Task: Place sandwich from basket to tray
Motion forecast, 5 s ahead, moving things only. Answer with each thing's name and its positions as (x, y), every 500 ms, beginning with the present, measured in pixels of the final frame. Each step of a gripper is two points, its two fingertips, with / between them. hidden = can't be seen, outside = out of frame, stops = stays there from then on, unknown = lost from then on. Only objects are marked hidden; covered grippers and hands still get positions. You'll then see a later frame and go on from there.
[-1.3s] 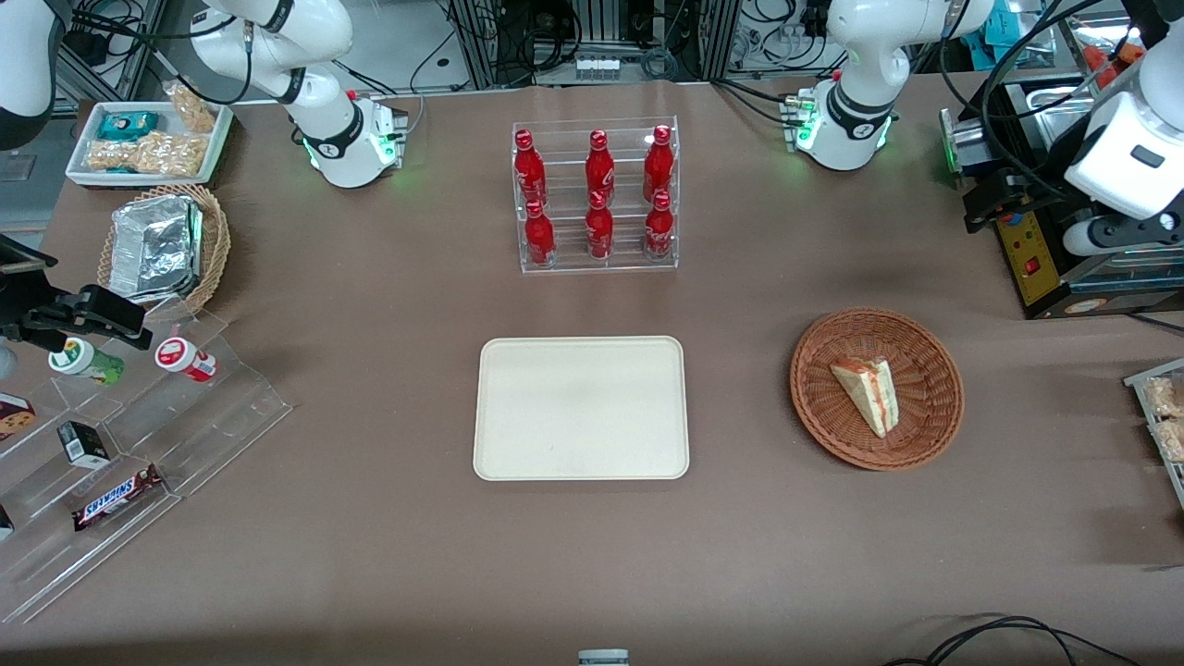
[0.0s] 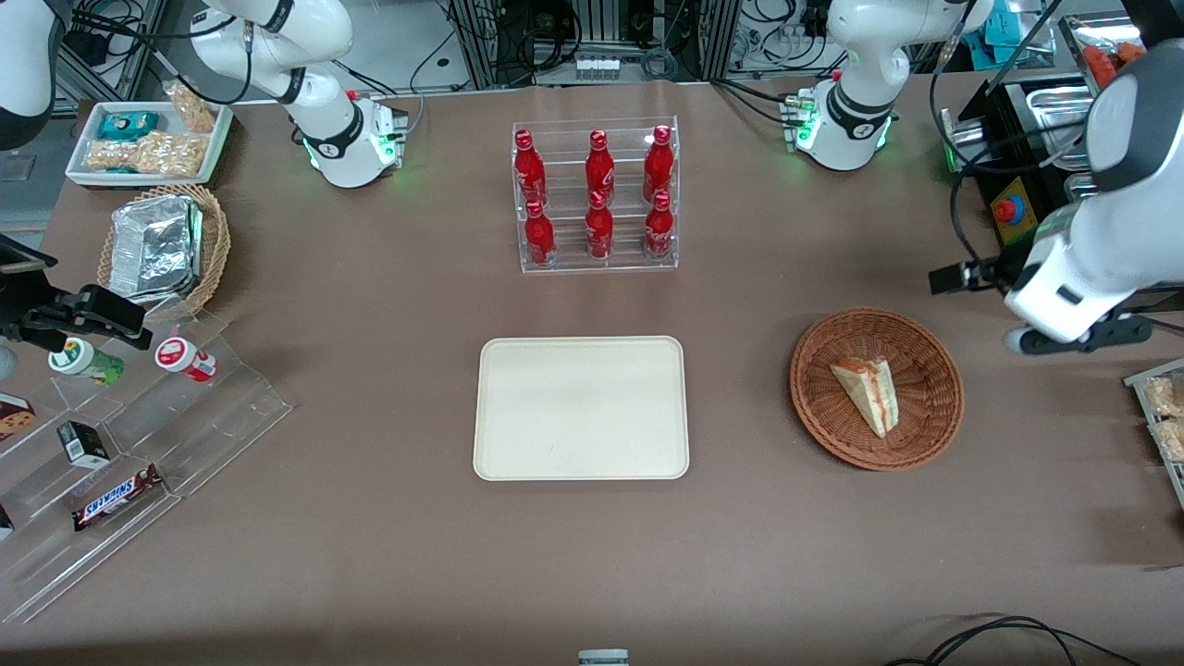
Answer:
triangular sandwich: (868, 392) (868, 392) (868, 392) (868, 392) (868, 392) (879, 391) (866, 387) (737, 379) (641, 384) (623, 394) (605, 403)
gripper: (936, 286)/(1005, 277) (890, 354)/(947, 342) (859, 385)/(906, 363) (845, 396)/(887, 370) (856, 388)/(882, 372) (879, 385)/(887, 380) (876, 375)/(885, 372) (710, 340)/(719, 341) (645, 363)/(659, 363) (611, 376)/(624, 375) (595, 384)/(614, 384)

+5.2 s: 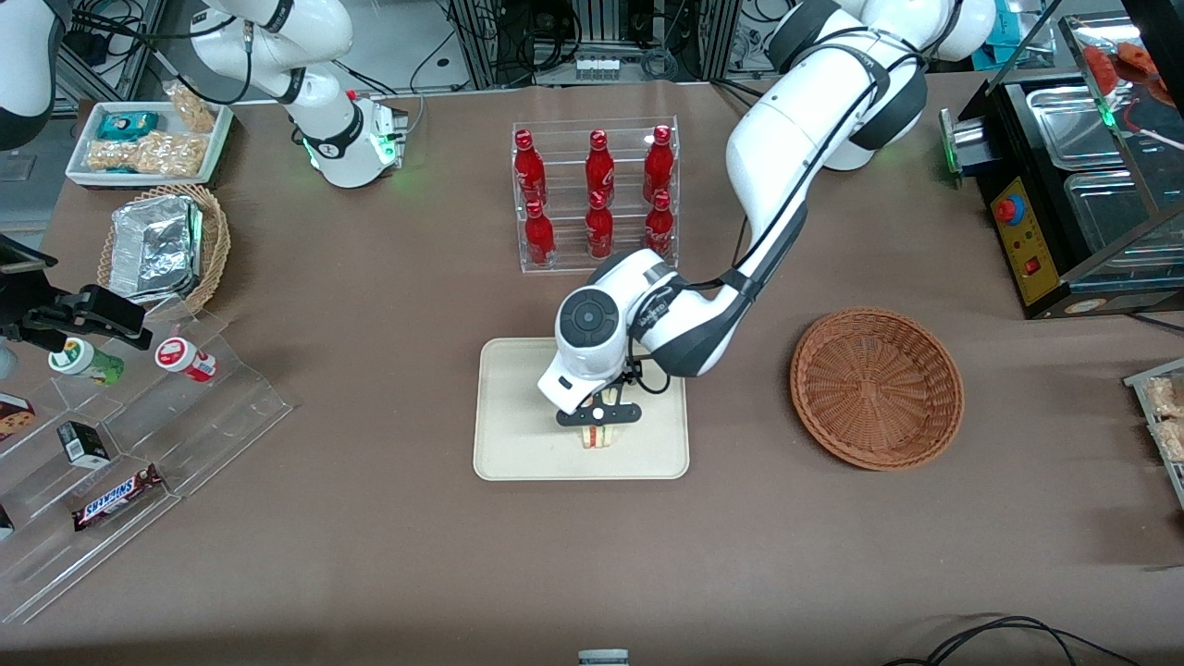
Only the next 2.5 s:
gripper: (584, 388)/(615, 386) (585, 397)/(636, 390) (660, 360)/(723, 357) (851, 280)/(922, 277) (971, 239)/(1047, 231) (1008, 228)/(1088, 214)

